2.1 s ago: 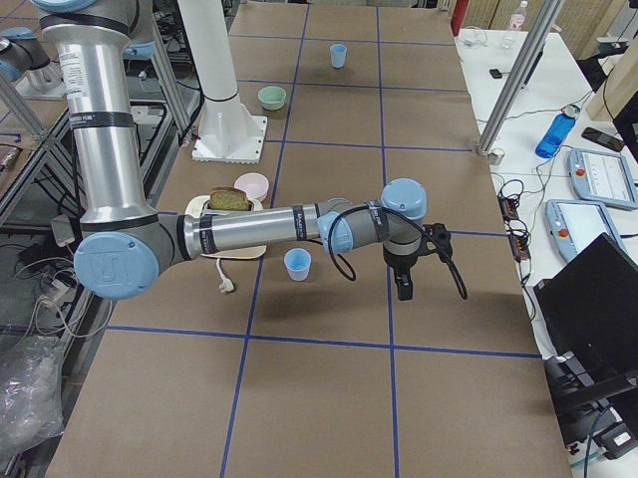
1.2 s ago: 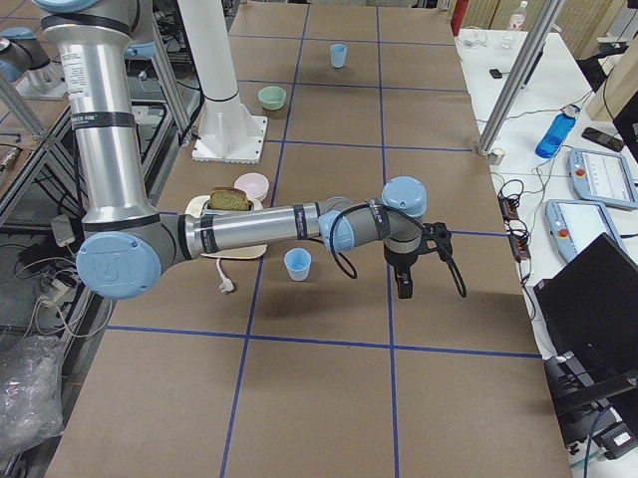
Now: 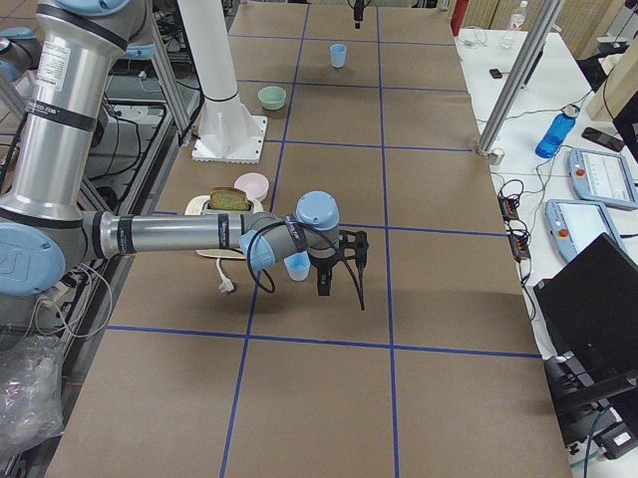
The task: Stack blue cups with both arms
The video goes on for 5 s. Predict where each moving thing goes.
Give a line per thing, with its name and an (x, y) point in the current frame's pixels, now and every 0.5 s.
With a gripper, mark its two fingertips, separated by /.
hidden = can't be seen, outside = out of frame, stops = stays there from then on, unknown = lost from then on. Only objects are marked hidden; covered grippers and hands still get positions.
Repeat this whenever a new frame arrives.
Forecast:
light blue cup: (338, 56) (338, 56) (338, 56) (338, 56) (338, 56) (339, 56) (340, 57) (346, 55) (355, 58) (361, 60) (361, 61)
robot's left gripper: (361, 22)/(358, 29) (353, 34)/(349, 41) (347, 38)/(342, 45) (344, 41)/(340, 49) (343, 45)/(339, 52) (341, 51)/(340, 53) (342, 53)/(342, 54) (348, 52)/(347, 53) (358, 55)/(358, 55) stops
robot's right gripper: (329, 260)/(327, 290) (328, 259)/(327, 289) (327, 260)/(326, 290) (327, 260)/(325, 290) (327, 260)/(325, 290) (327, 259)/(325, 289) (327, 259)/(325, 289) (325, 254)/(322, 283) (317, 255)/(314, 283) (308, 251)/(305, 279) (304, 256)/(301, 284)

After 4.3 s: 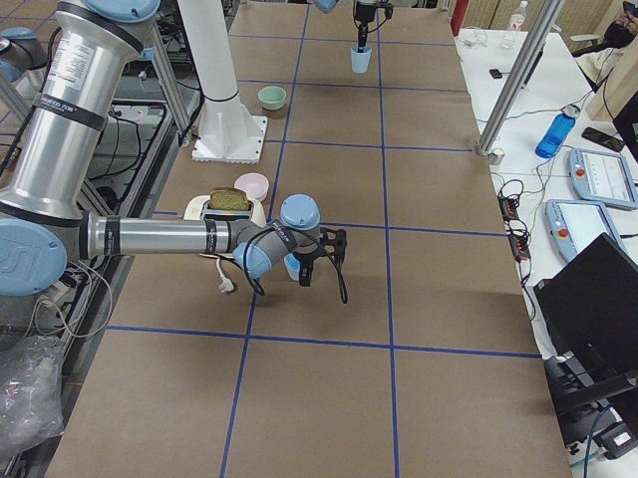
light blue cup: (297, 264) (297, 264) (297, 264) (297, 264) (300, 264) (304, 264) (323, 242) (356, 216) (375, 206) (380, 208) (385, 209)
light blue cup: (361, 60) (361, 60) (362, 61) (362, 62) (361, 62) (361, 62) (354, 83) (350, 106) (346, 119) (343, 126) (340, 133)
robot's left gripper: (360, 56)/(360, 56) (361, 57)/(361, 58) (361, 58)/(361, 58) (361, 58)/(361, 58) (361, 58)/(361, 58) (360, 58)/(360, 59) (354, 78)/(354, 78) (349, 106)/(349, 107) (342, 122)/(342, 122) (340, 125)/(340, 126) (341, 127)/(341, 127)
robot's right gripper: (311, 252)/(308, 280) (306, 253)/(303, 281) (299, 258)/(296, 286) (295, 261)/(293, 287) (298, 272)/(297, 284) (302, 276)/(302, 277) (319, 252)/(319, 254) (363, 222)/(363, 223) (384, 218)/(384, 219) (388, 215)/(388, 217) (388, 215)/(388, 216)

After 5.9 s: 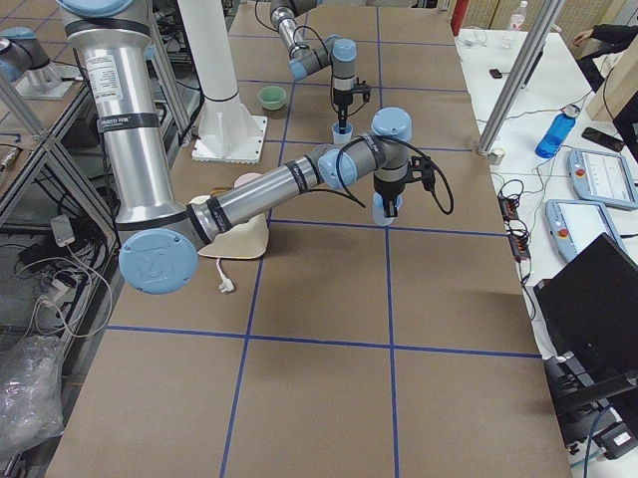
light blue cup: (386, 209) (390, 201) (394, 171) (386, 144) (368, 130) (350, 117) (351, 114) (352, 111) (353, 109) (349, 112) (346, 116)
robot's left gripper: (343, 131)/(343, 135) (343, 120)/(342, 130) (354, 78)/(354, 84) (381, 28)/(378, 33) (399, 2)/(395, 7) outside outside outside stops
robot's right gripper: (388, 214)/(388, 215) (389, 212)/(390, 213) (400, 175)/(400, 176) (387, 140)/(387, 141) (364, 127)/(364, 128) (348, 122)/(348, 123) (342, 117)/(342, 117) (347, 110)/(347, 111) (351, 112)/(351, 112) (346, 115)/(346, 116) (342, 119)/(342, 120)

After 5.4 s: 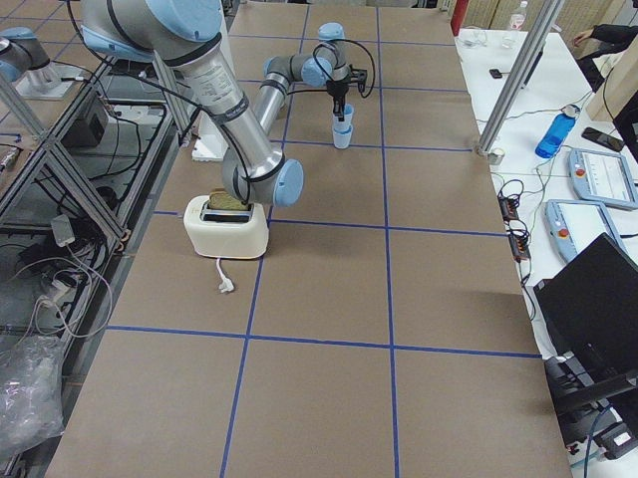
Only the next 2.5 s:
robot's right gripper: (342, 121)/(342, 122) (342, 122)/(342, 123) (343, 122)/(343, 122) (346, 120)/(344, 128) (370, 112)/(369, 129) (410, 153)/(411, 175)

